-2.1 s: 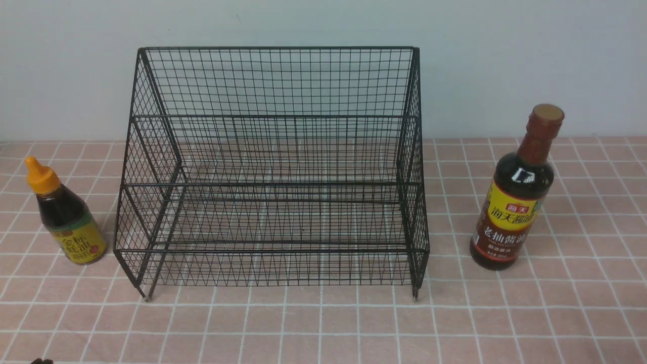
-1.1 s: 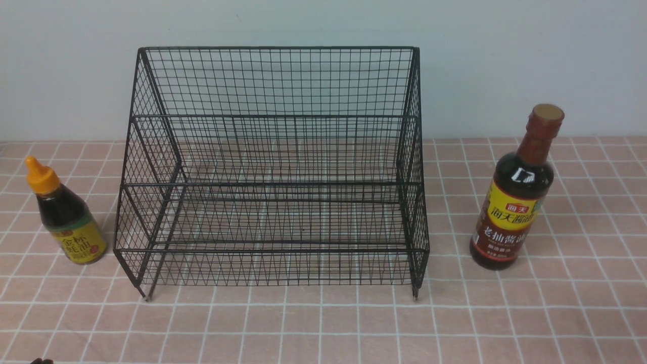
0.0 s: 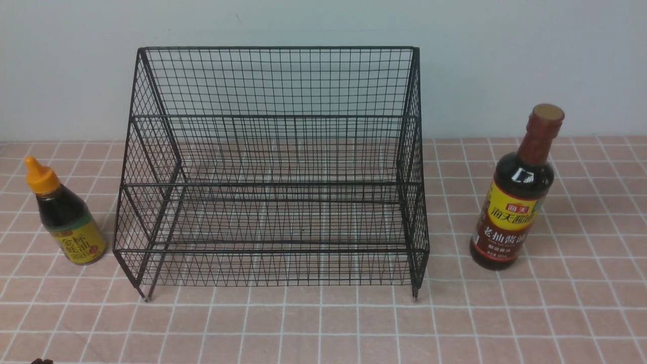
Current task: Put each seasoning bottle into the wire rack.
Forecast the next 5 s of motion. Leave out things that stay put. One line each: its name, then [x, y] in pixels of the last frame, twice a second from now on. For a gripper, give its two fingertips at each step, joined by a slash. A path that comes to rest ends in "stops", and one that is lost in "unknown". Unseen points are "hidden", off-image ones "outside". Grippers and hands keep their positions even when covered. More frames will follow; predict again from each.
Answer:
tall dark soy sauce bottle: [514, 195] [514, 195] [514, 195] [513, 181] [508, 113] [503, 45] [480, 21] [428, 64] [391, 104] [377, 141] [367, 153]
right gripper: outside outside outside [516, 145]/[506, 128] outside outside outside outside [403, 27]/[394, 18] [386, 79]/[377, 63] [367, 96]/[358, 80]

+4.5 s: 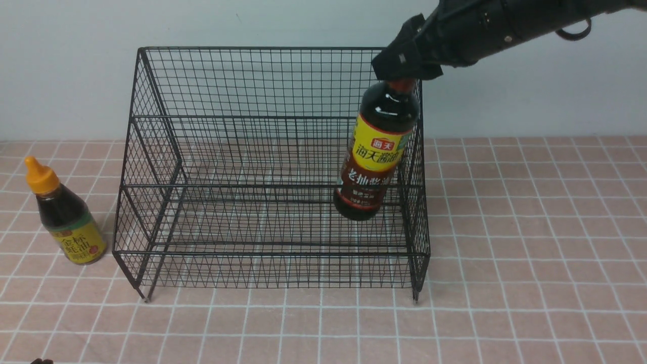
tall dark soy sauce bottle: [377, 141] [367, 153] [357, 165] stops
right gripper: [386, 79]/[377, 63] [367, 96]/[358, 80] [348, 114]/[338, 97] outside outside outside outside outside outside outside outside

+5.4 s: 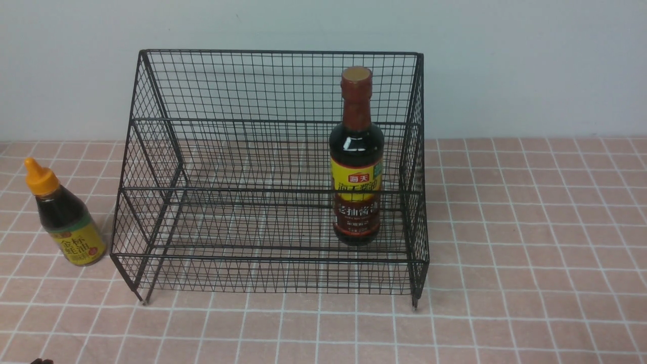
small sauce bottle with orange cap: [67, 216] [67, 216] [67, 216] [67, 216] [67, 216] [67, 216] [67, 216] [58, 200] [38, 114] [119, 156] [185, 196]
left gripper: [38, 360]/[49, 361] outside [20, 210]/[32, 292] outside [36, 140]/[25, 165] [47, 153]/[37, 178] [61, 171]/[51, 195] [50, 150]/[39, 176] [4, 54]/[0, 78] [101, 100]/[94, 122] [182, 144]/[173, 164]

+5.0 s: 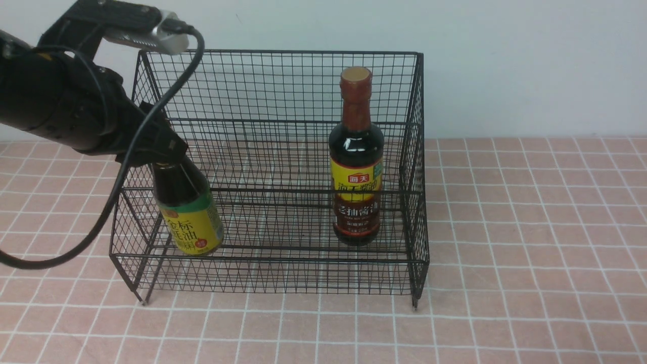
small sauce bottle with orange cap: [185, 196] [194, 219] [201, 231] [205, 229] stops
left gripper: [182, 144]/[173, 164] [190, 164]/[184, 184] [195, 171]/[190, 191] [189, 134]/[180, 152] outside outside outside outside outside [35, 362]/[45, 363] [35, 362]/[45, 363]

